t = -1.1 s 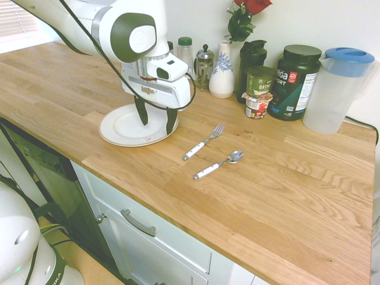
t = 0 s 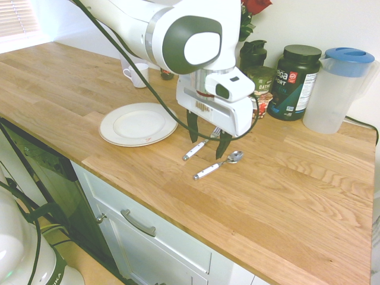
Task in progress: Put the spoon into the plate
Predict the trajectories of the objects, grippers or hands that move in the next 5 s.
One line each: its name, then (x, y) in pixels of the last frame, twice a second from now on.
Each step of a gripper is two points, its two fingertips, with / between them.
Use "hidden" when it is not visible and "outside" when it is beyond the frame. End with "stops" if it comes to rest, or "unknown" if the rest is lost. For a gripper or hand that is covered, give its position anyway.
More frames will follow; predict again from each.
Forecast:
white-handled spoon: (218, 165) (218, 165) (219, 165) (220, 166) (220, 167) (215, 152) (184, 101) (146, 103) (135, 116) (137, 122) (137, 122)
gripper: (219, 158)/(197, 143) (223, 179)/(202, 161) (222, 181)/(204, 166) (220, 177)/(209, 169) (216, 173)/(213, 170) (219, 162)/(218, 161) (181, 103)/(180, 103) (134, 107)/(133, 107) (132, 121)/(131, 120) (133, 125)/(132, 125) (133, 125)/(131, 124)

